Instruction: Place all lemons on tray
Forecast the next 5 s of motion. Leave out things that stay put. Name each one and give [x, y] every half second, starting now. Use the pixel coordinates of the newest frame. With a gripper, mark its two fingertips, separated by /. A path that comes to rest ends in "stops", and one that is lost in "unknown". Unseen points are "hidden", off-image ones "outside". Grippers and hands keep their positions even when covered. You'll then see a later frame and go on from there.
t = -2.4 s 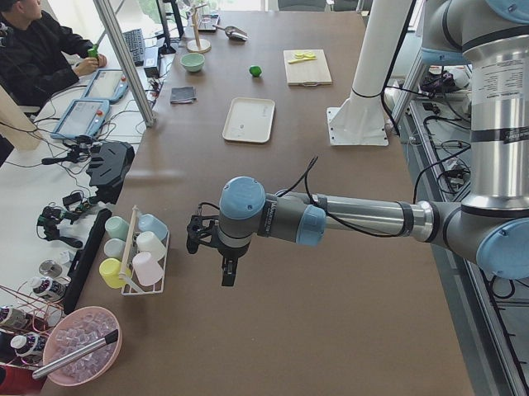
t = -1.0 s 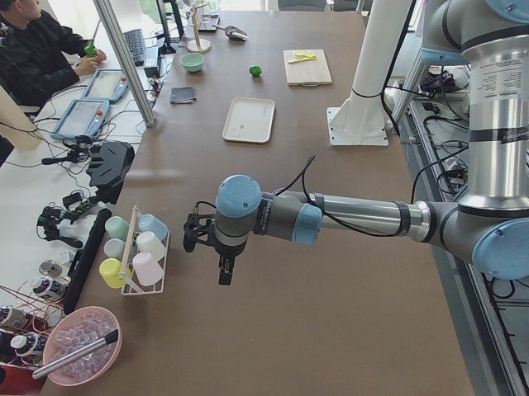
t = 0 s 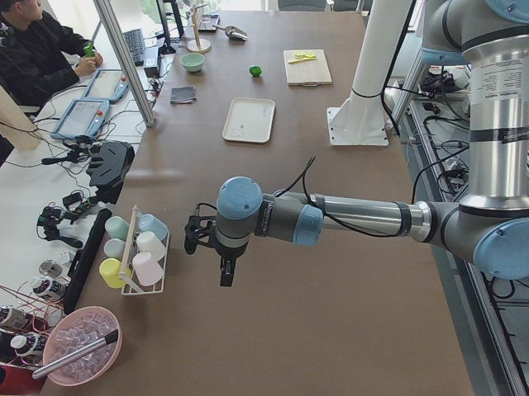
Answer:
robot's left gripper: [225, 281]/[228, 250] [226, 281]/[229, 251] [225, 280]/[228, 250] [218, 270]/[223, 240] [203, 244]/[213, 217] [201, 225]/[211, 200] [202, 212]/[211, 188] [205, 202]/[211, 179] [207, 199]/[213, 177] stops
robot's right gripper: [263, 2]/outside [263, 2]/outside [263, 2]/outside [260, 3]/outside [254, 8]/[251, 1] [253, 13]/[249, 6] [251, 21]/[248, 15] [251, 34]/[248, 28] [248, 52]/[249, 45] [249, 70]/[251, 61] [252, 75]/[254, 66]

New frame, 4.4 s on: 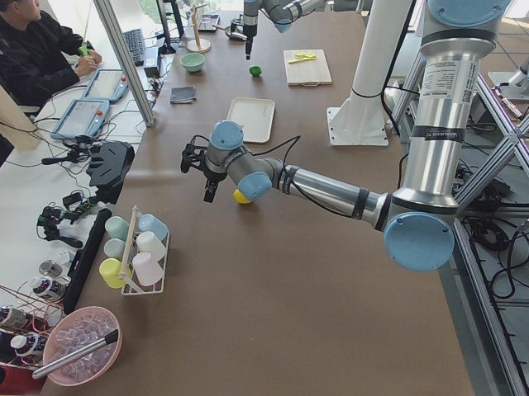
green lime: [255, 71] [255, 71] [255, 71] [255, 69] [254, 68] [253, 64] [248, 58] [245, 60] [245, 62] stops
robot's left gripper: [208, 199]/[213, 176] [207, 197]/[213, 175] [208, 196]/[213, 174] [214, 195]/[220, 173] [216, 196]/[222, 174] [222, 198]/[227, 177] [229, 199]/[234, 180] [235, 201]/[239, 183] [238, 203]/[241, 184] [240, 206]/[244, 189] [242, 198]/[245, 185]
robot's right gripper: [248, 66]/[250, 58] [251, 74]/[253, 65] [254, 77]/[255, 68] [254, 78]/[256, 69] [255, 77]/[256, 72] [252, 71]/[253, 66] [247, 64]/[248, 60] [244, 66]/[245, 62] [245, 69]/[246, 66] stops

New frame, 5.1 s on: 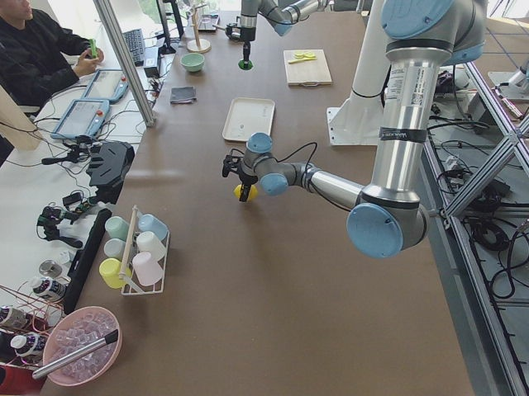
yellow lemon: [246, 192] [244, 155] [244, 127] [250, 124] [250, 124] hidden hidden hidden hidden hidden [251, 125]
green lime: [246, 64] hidden hidden hidden hidden hidden [252, 105] stops
robot's left gripper: [243, 196]/[245, 183] [239, 158]/[239, 145] [243, 134]/[243, 123] [249, 132]/[249, 121] [249, 129]/[249, 114] [232, 126]/[234, 110] [207, 147]/[216, 132] [196, 188]/[206, 170] [191, 250]/[204, 227] [198, 278]/[209, 249] [209, 282]/[217, 253]
robot's right gripper: [246, 71]/[246, 68] [248, 78]/[248, 74] [251, 91]/[250, 86] [253, 101]/[252, 96] [251, 106]/[251, 98] [238, 87]/[238, 80] [233, 57]/[231, 51] [242, 41]/[241, 35] [257, 22]/[255, 15] [266, 13]/[264, 7] [267, 13]/[266, 7]

